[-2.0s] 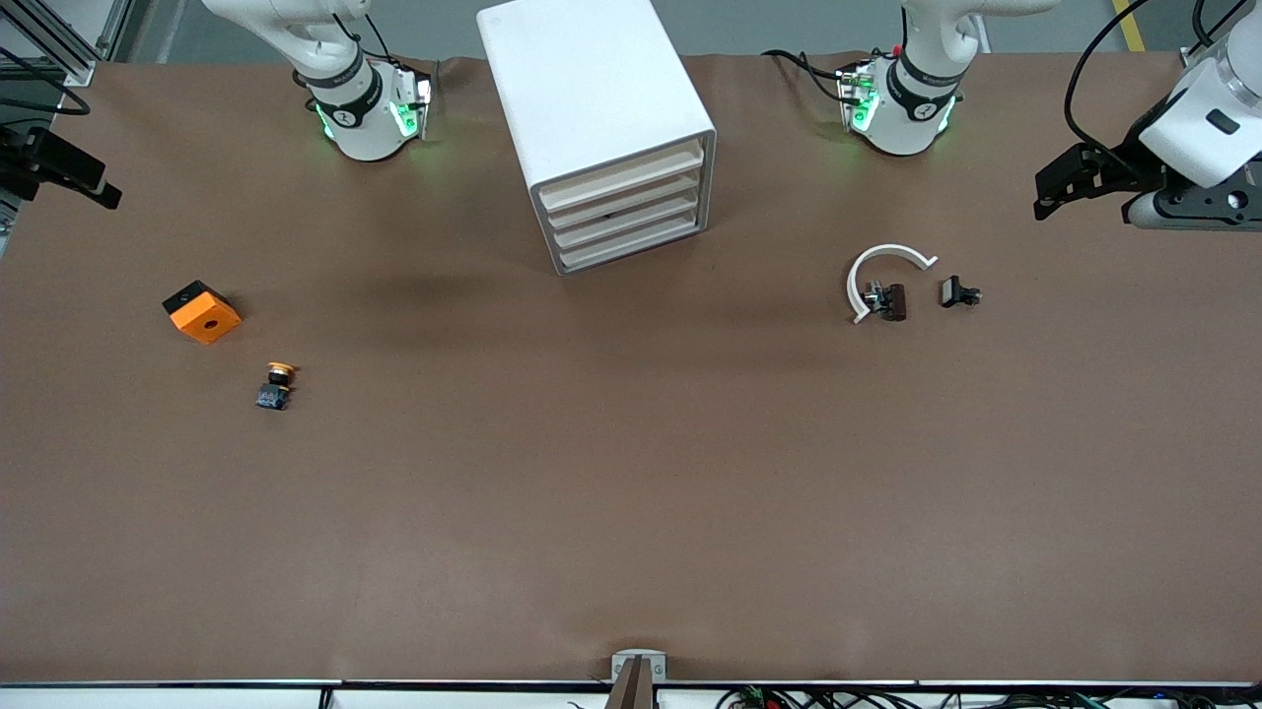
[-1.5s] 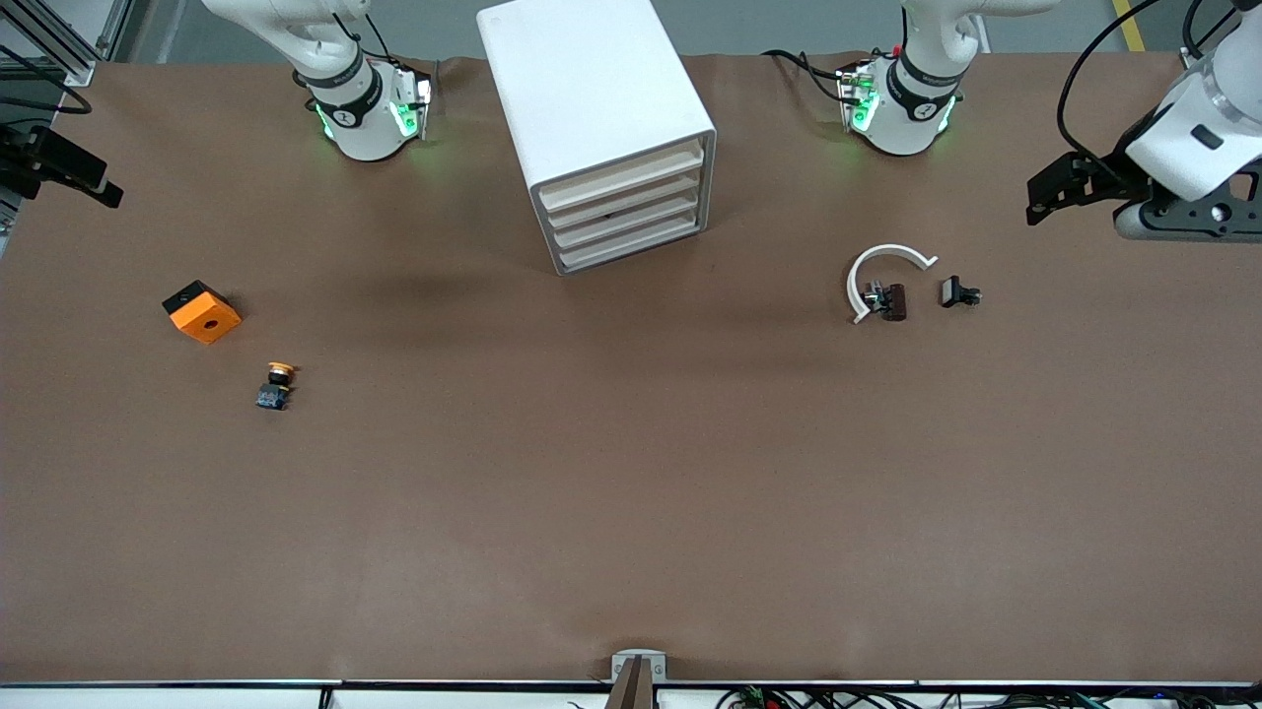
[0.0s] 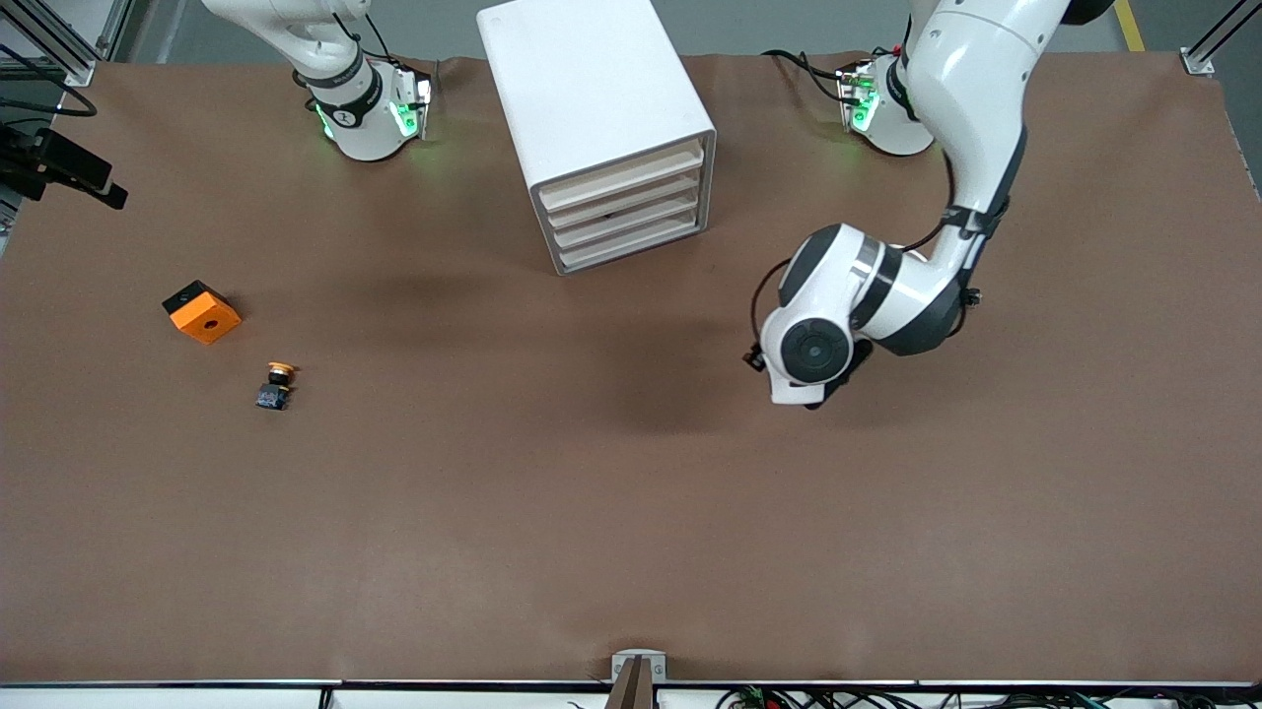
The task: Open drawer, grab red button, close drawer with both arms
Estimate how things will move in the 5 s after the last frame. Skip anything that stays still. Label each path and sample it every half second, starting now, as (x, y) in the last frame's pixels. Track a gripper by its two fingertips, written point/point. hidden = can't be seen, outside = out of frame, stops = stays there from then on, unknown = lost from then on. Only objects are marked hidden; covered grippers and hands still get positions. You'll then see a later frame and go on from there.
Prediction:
white drawer: (603, 138) (603, 138) (603, 138) (603, 138) (603, 138) (607, 149) (621, 188) (632, 219) (634, 225) stops
red push button: hidden hidden hidden hidden hidden (609, 189) (623, 216) (637, 246) (638, 253) stops
robot's left gripper: (761, 341)/(798, 300) (706, 305)/(721, 256) (673, 245)/(681, 201) (672, 206)/(680, 170) (663, 178)/(667, 161) (668, 182)/(670, 174) (685, 218)/(686, 210) (700, 255)/(702, 247) (700, 270)/(705, 242) (718, 308)/(728, 264) (738, 354)/(768, 306)
robot's right gripper: (46, 194)/(123, 202) (48, 194)/(124, 202) (43, 194)/(120, 203) (37, 196)/(120, 205) (37, 199)/(118, 208) (38, 199)/(118, 208) (31, 199)/(112, 208) (59, 222)/(137, 229) (115, 261)/(187, 270) (260, 247)/(323, 270) (465, 232)/(518, 264)

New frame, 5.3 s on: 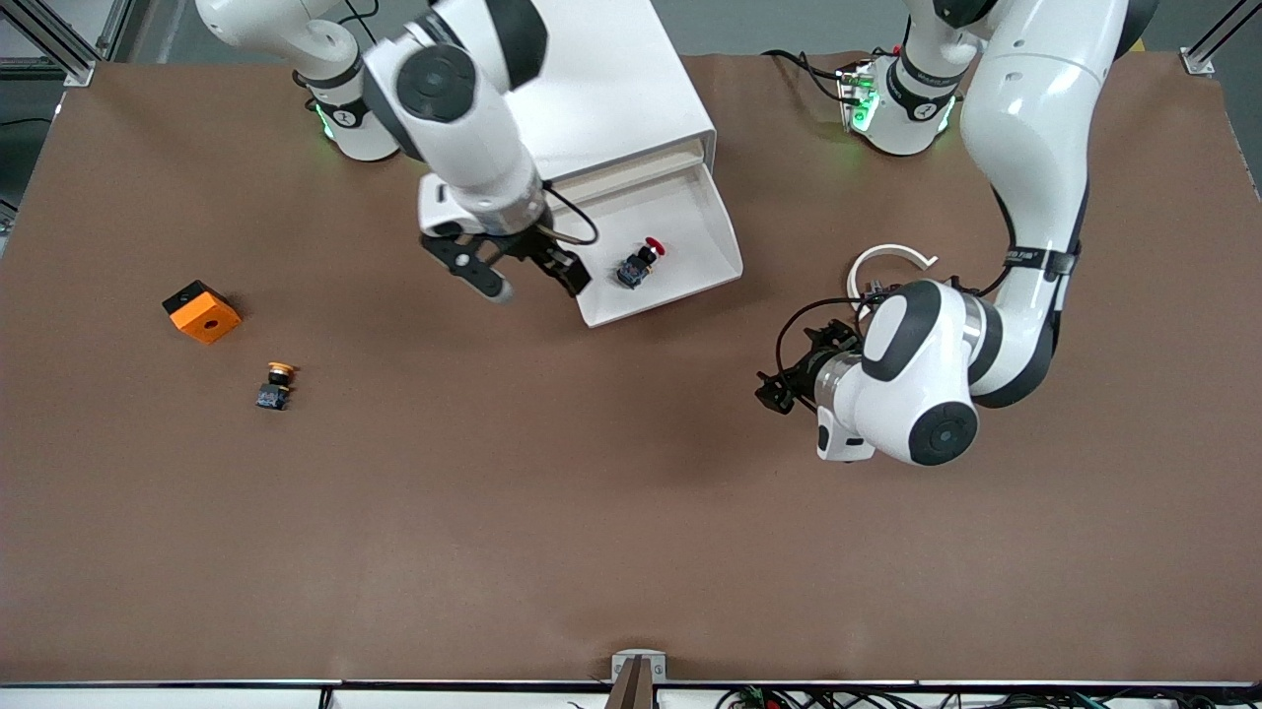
white drawer: (637, 234) (637, 234) (637, 234) (637, 234) (637, 234) (637, 234) (637, 234) (637, 234) (628, 208) (615, 172) (606, 145)
red push button: (639, 262) (639, 262) (639, 262) (639, 262) (639, 266) (568, 286) (449, 341) (381, 387) (352, 390) (327, 383) (318, 380)
robot's left gripper: (765, 374)/(808, 333) (759, 407)/(810, 374) (735, 413)/(787, 382) (723, 407)/(777, 379) (722, 406)/(776, 379) (694, 402)/(747, 379) (657, 371)/(710, 352) (629, 332)/(680, 314) (618, 297)/(669, 279) (597, 267)/(646, 246) (584, 246)/(631, 222)
robot's right gripper: (533, 257)/(580, 290) (593, 265)/(638, 297) (604, 260)/(648, 292) (615, 258)/(652, 283) (625, 267)/(644, 281) (562, 287)/(585, 302) (412, 361)/(437, 370) (368, 406)/(393, 411) (347, 399)/(370, 402) (316, 397)/(338, 398) (304, 391)/(325, 394)

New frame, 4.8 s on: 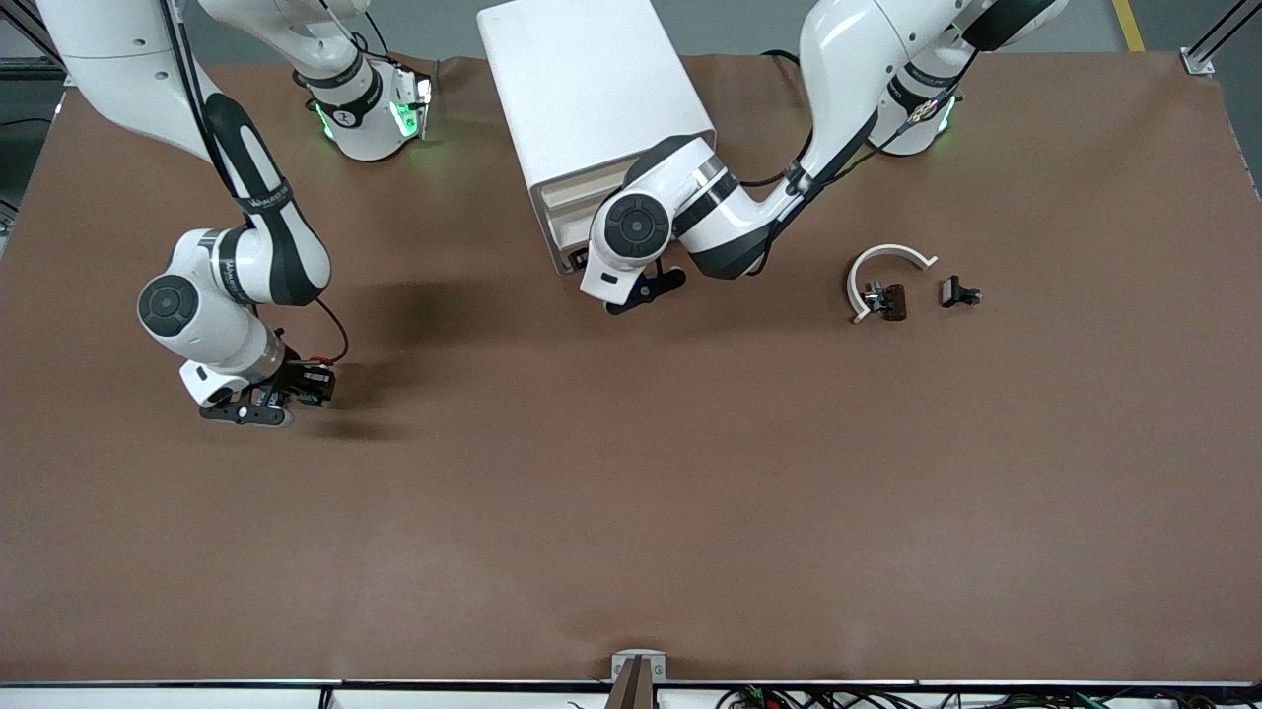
robot's left gripper: (588, 254)/(635, 231) (581, 235)/(628, 211) (627, 313)/(673, 281) (756, 352)/(806, 316) (903, 317)/(970, 300) (1026, 221)/(1100, 214) (1052, 195)/(1131, 194) (1057, 195)/(1138, 195) (1045, 202)/(1126, 204) (1037, 207)/(1118, 210) (1037, 207)/(1118, 210)
robot's right gripper: (304, 393)/(325, 395) (313, 390)/(333, 394) (315, 398)/(335, 402) (316, 402)/(337, 406) (302, 405)/(345, 413) (278, 395)/(328, 403) (227, 343)/(284, 348) (144, 295)/(212, 299) (90, 284)/(164, 290) (91, 269)/(169, 274) (40, 241)/(121, 249)

